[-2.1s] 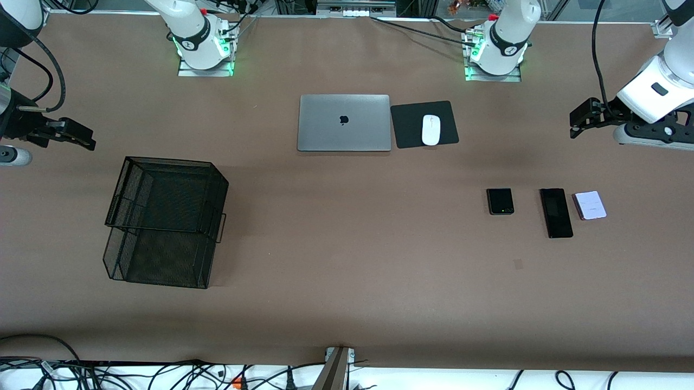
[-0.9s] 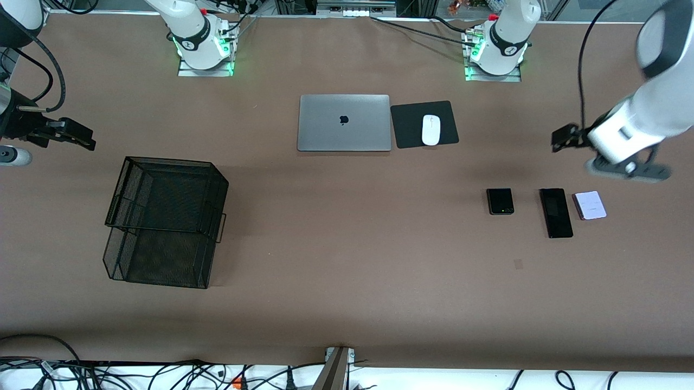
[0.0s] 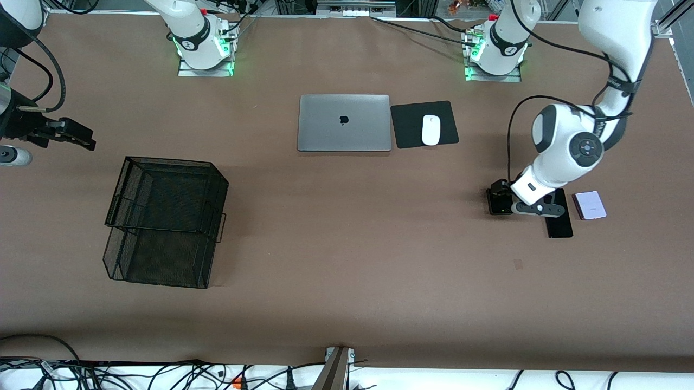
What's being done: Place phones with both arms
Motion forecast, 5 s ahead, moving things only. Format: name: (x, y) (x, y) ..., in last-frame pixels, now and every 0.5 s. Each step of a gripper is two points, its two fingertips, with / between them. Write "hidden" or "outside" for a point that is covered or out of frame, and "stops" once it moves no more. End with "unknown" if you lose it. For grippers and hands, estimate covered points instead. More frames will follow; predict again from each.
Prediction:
small square black phone: (500, 202) (500, 202) (500, 202) (500, 211) hidden (370, 207) stops
robot's left gripper: (494, 195)/(523, 198) (485, 194)/(512, 195) (485, 199)/(508, 199) (488, 207)/(511, 208) (415, 201)/(439, 206) (355, 202)/(381, 206) (413, 212)/(445, 215) (510, 190)/(547, 194) (576, 153)/(622, 158) (577, 141)/(623, 145) (577, 142)/(622, 146)
robot's right gripper: (49, 144)/(91, 147) (49, 144)/(91, 147) (49, 144)/(91, 147) (49, 144)/(91, 147) (49, 144)/(91, 147) (49, 144)/(92, 147) (60, 145)/(103, 147) (208, 142)/(247, 147) (332, 164)/(364, 172) (352, 188)/(379, 195) (353, 199)/(380, 205)

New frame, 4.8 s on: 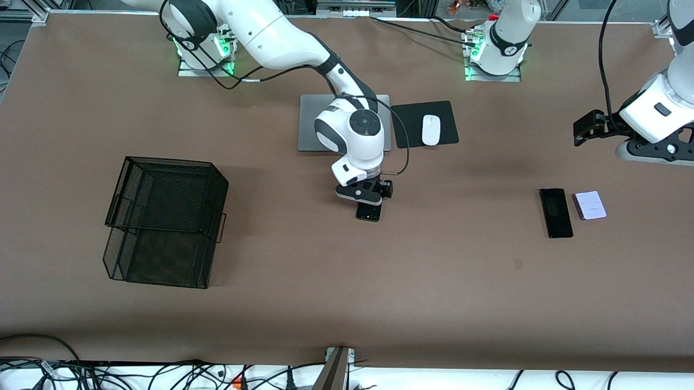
small square black phone: (370, 207) (362, 205) (353, 204) (345, 203) hidden (160, 187) (144, 192) (142, 195) (142, 195) (142, 195) hidden
long black phone: (556, 212) (556, 212) (556, 212) (556, 212) (556, 212) (556, 212) (556, 212) (539, 212) (458, 208) (376, 204) (358, 203)
robot's left gripper: (577, 142)/(623, 146) (576, 142)/(621, 146) (576, 141)/(621, 146) (570, 150)/(612, 153) (551, 203)/(583, 203) (538, 206)/(568, 208) (539, 204)/(567, 205) (539, 202)/(562, 203) (483, 198)/(506, 201) (359, 198)/(382, 200) (390, 200)/(420, 197)
robot's right gripper: (353, 194)/(380, 201) (356, 202)/(383, 207) (358, 205)/(381, 209) (330, 197)/(356, 201) (219, 194)/(248, 193) (139, 182)/(167, 182) (127, 189)/(153, 190) (116, 191)/(149, 193) (106, 184)/(143, 185) (131, 185)/(167, 184) (173, 197)/(208, 197)

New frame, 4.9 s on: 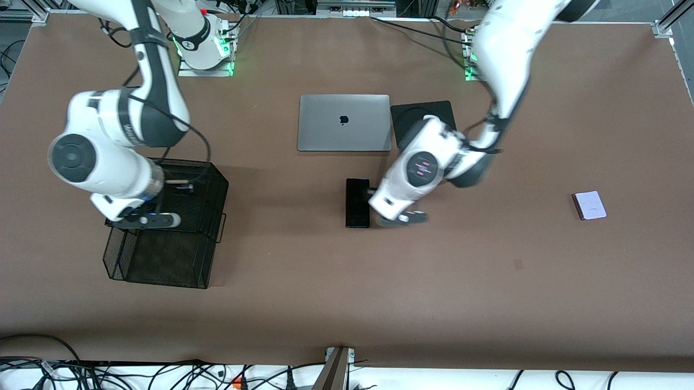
long black phone: (358, 203) (358, 203) (358, 203) (358, 203) (355, 204) (319, 202) (273, 199) (235, 199) (199, 199) (182, 199) (182, 199)
lavender folded phone: (590, 205) (590, 205) (590, 205) (590, 205) (590, 205) (590, 205) (590, 205) (521, 207) (450, 210) (394, 207) (351, 198)
robot's left gripper: (367, 196)/(395, 194) (502, 206)/(535, 201) (564, 208)/(594, 202) (574, 208)/(600, 201) (573, 206)/(600, 202) (576, 206)/(603, 202) (574, 204)/(599, 201) (555, 203)/(577, 203) (464, 205)/(488, 213) (356, 201)/(379, 205) (355, 204)/(384, 203)
robot's right gripper: (163, 195)/(198, 194) (243, 203)/(274, 206) (327, 193)/(355, 199) (344, 188)/(371, 193) (346, 193)/(368, 197) (335, 186)/(360, 191) (260, 180)/(289, 184) (174, 179)/(202, 180) (160, 184)/(187, 185) (162, 188)/(194, 190) (159, 189)/(194, 189)

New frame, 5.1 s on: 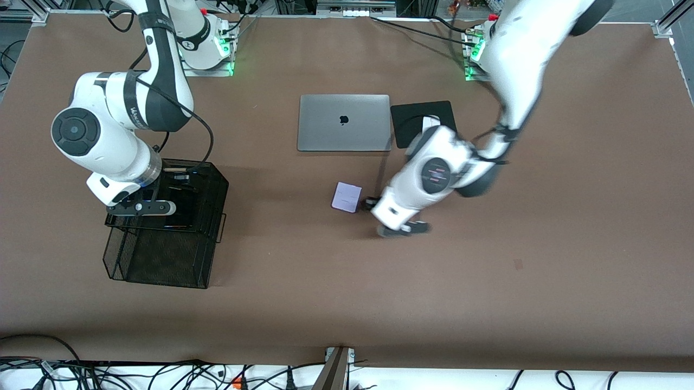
lavender folded phone: (346, 197) (346, 197) (346, 197) (346, 197) (346, 197) (346, 197) hidden (225, 222) (196, 240) (167, 257) (161, 260)
robot's left gripper: (364, 207)/(392, 205) (461, 212)/(495, 211) (523, 202)/(561, 206) (576, 159)/(620, 159) (596, 144)/(640, 141) (591, 144)/(635, 142) stops
robot's right gripper: (159, 189)/(194, 189) (215, 189)/(248, 193) (306, 185)/(334, 195) (330, 191)/(354, 204) (335, 195)/(358, 208) (335, 196)/(357, 207) (302, 193)/(329, 201) (190, 228)/(221, 229) (131, 268)/(163, 262) (144, 270)/(173, 263) (138, 264)/(169, 259)

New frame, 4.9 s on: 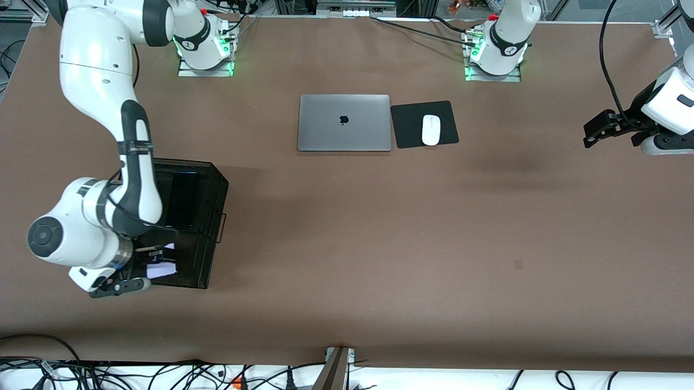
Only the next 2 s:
robot's right gripper: (142, 265)/(172, 260) (121, 253)/(153, 248) (88, 219)/(126, 212) (84, 169)/(126, 168) (45, 139)/(88, 142)

